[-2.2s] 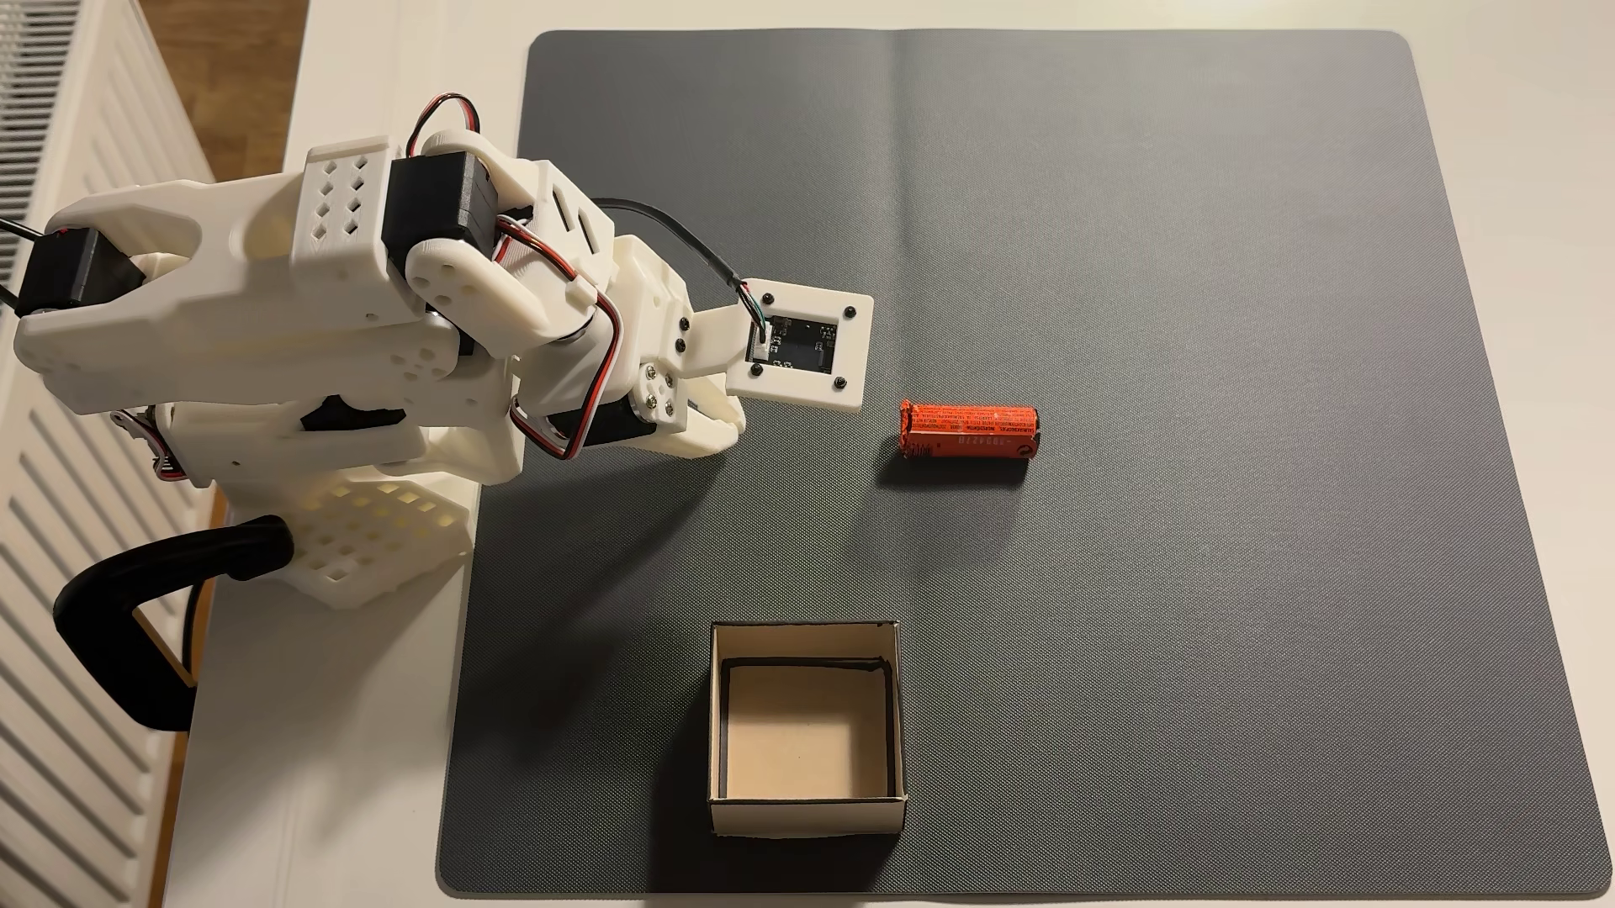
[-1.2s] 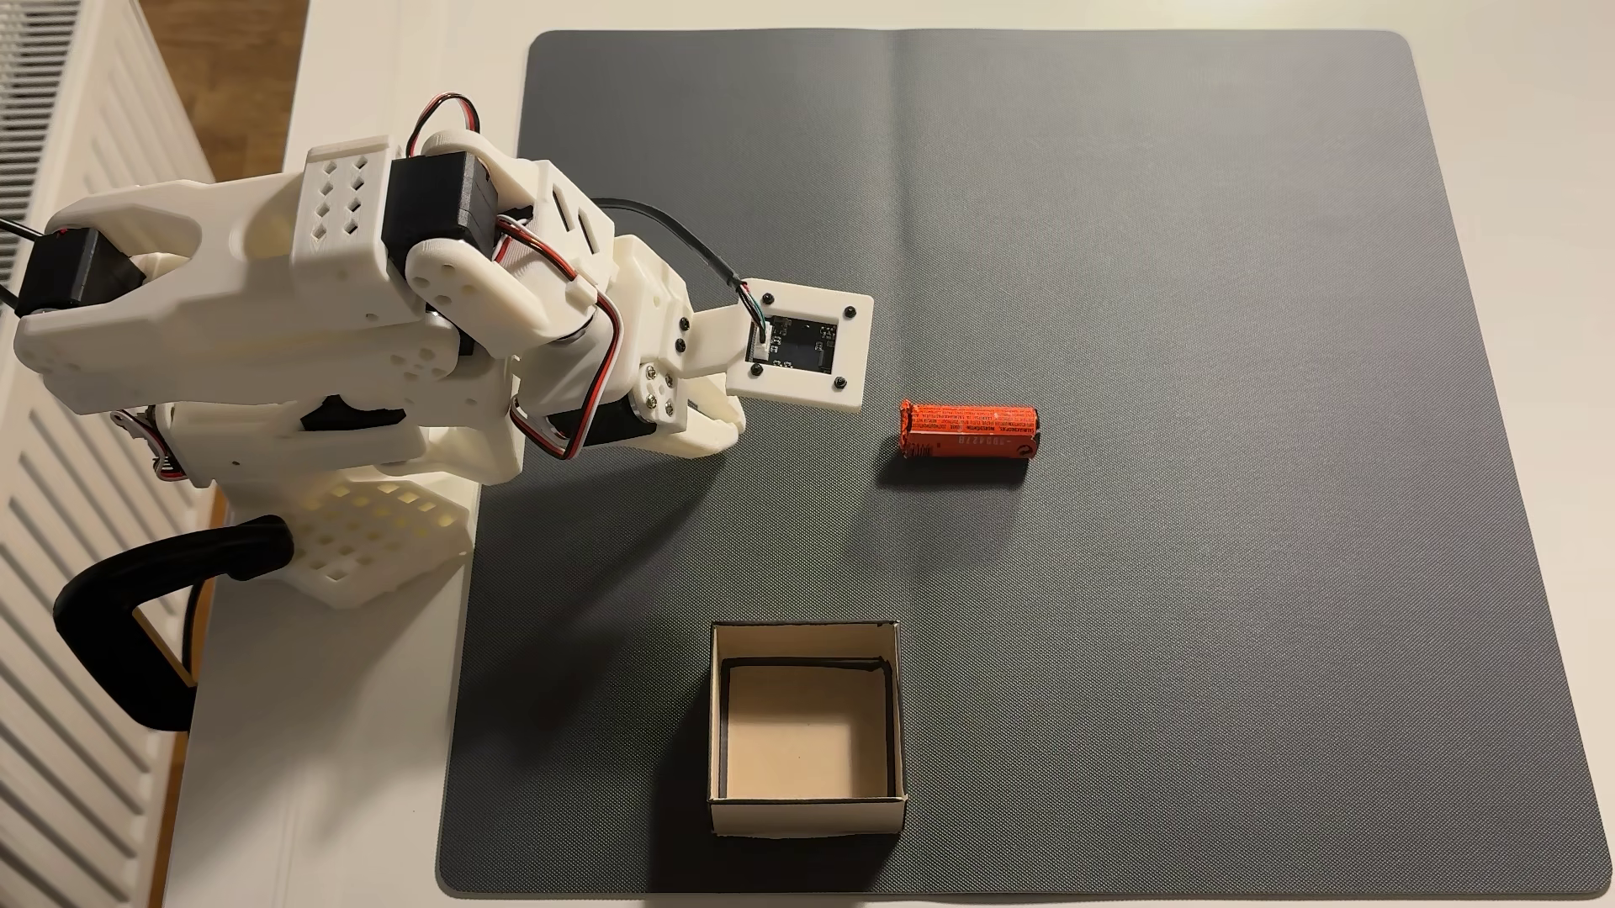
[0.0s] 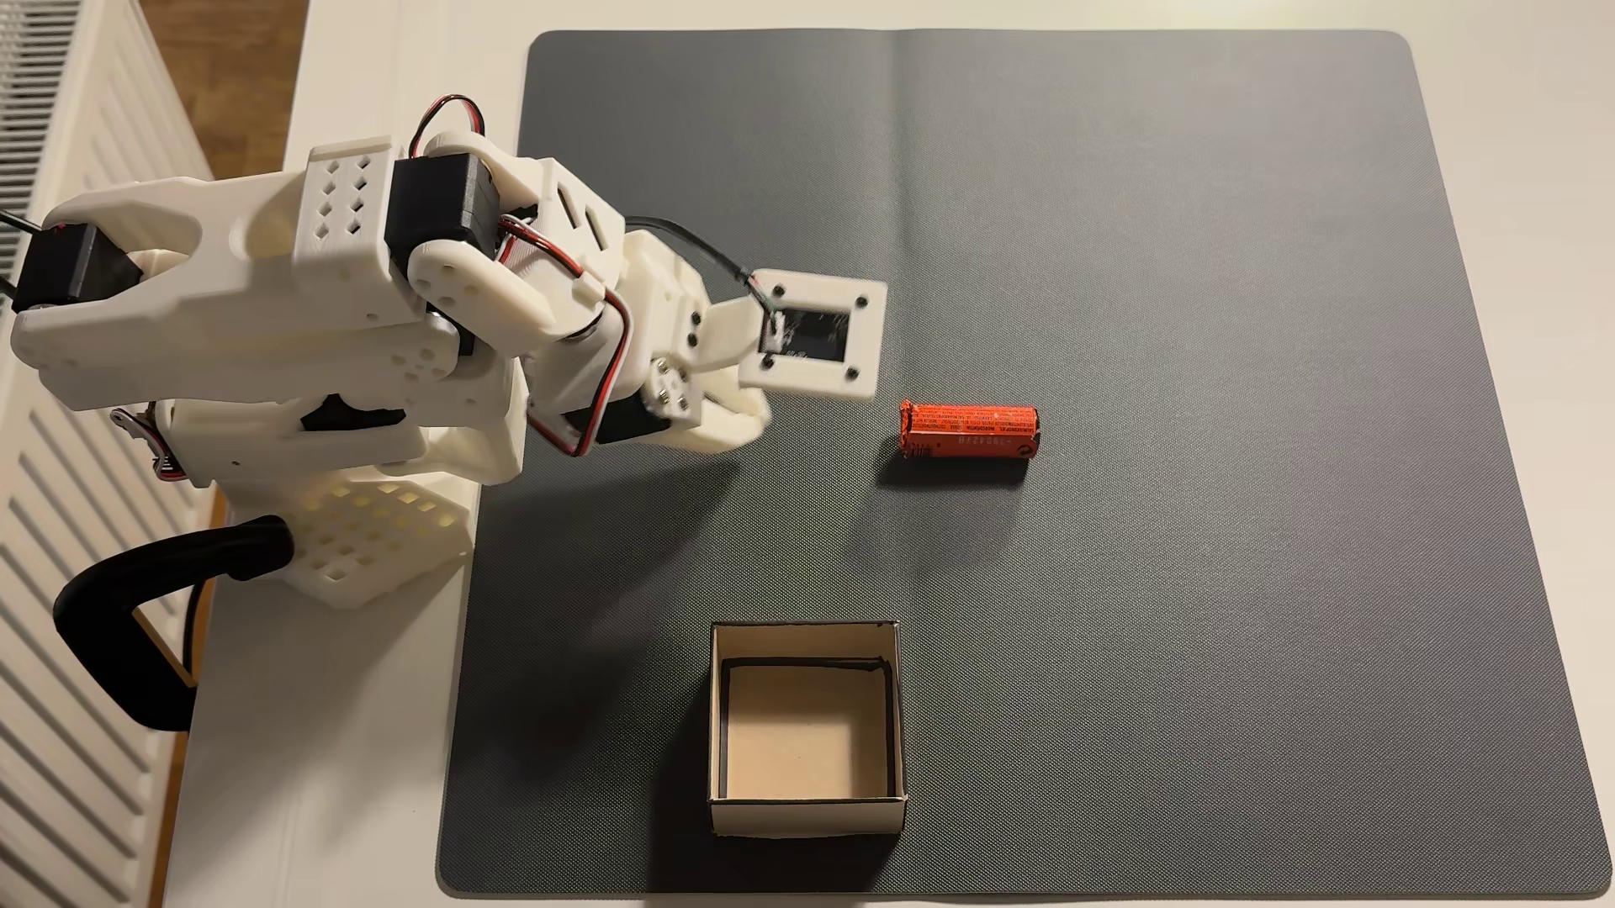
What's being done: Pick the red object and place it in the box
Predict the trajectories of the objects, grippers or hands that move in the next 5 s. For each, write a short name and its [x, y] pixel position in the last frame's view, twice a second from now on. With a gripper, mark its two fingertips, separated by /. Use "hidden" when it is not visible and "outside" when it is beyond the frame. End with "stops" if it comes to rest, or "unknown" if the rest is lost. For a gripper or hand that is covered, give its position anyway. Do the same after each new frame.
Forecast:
red cylindrical object: [969, 431] [969, 431] [969, 431] [969, 431] [969, 431] [969, 431] [969, 426] [966, 418] [958, 415] [950, 412] [908, 472]
gripper: [797, 450]/[797, 450] [921, 372]/[921, 372] [919, 341]/[918, 341] [947, 387]/[944, 387] [1002, 441]/[935, 446] [1018, 405]/[951, 411] [1029, 427]/[961, 430] [1019, 437]/[993, 438] [1043, 396]/[1017, 401] [1011, 405]/[985, 413] [878, 590]/[856, 590]

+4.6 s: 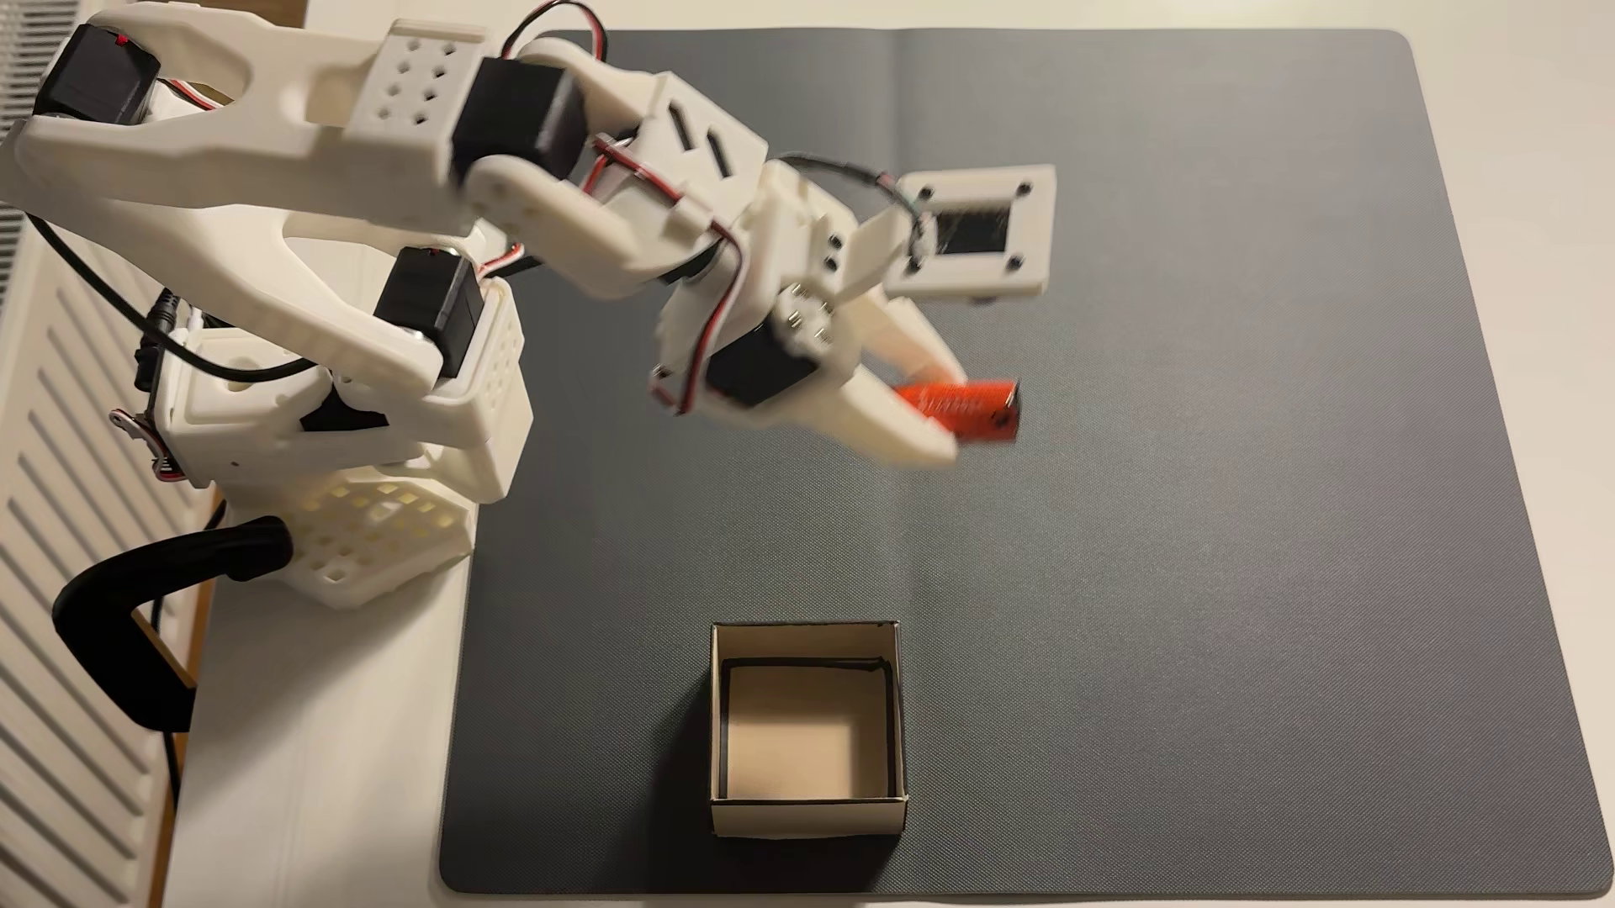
red cylindrical object: [949, 411] [898, 487] [848, 562] [797, 638] [797, 664] [797, 691] [797, 706] stops
gripper: [981, 448]/[956, 455] [851, 626]/[829, 623] [837, 671]/[815, 665] [841, 671]/[819, 666] [836, 679]/[809, 672] [865, 640]/[811, 631] [880, 499]/[879, 499] [854, 399]/[854, 399] [826, 459]/[826, 459] [786, 487]/[785, 487] [763, 484]/[763, 484]

